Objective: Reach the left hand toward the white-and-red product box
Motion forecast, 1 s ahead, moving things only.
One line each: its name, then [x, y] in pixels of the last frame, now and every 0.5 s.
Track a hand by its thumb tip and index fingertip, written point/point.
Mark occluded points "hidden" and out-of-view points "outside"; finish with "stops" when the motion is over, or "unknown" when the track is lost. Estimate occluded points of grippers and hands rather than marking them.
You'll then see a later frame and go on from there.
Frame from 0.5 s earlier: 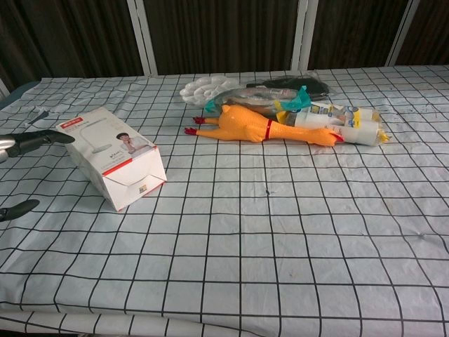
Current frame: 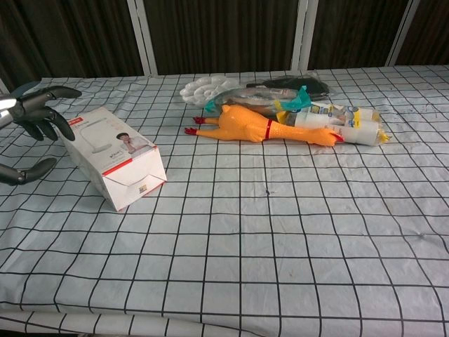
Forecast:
left robot hand: [55, 160]/[81, 93] [72, 178]/[102, 141] [33, 203]/[73, 148]

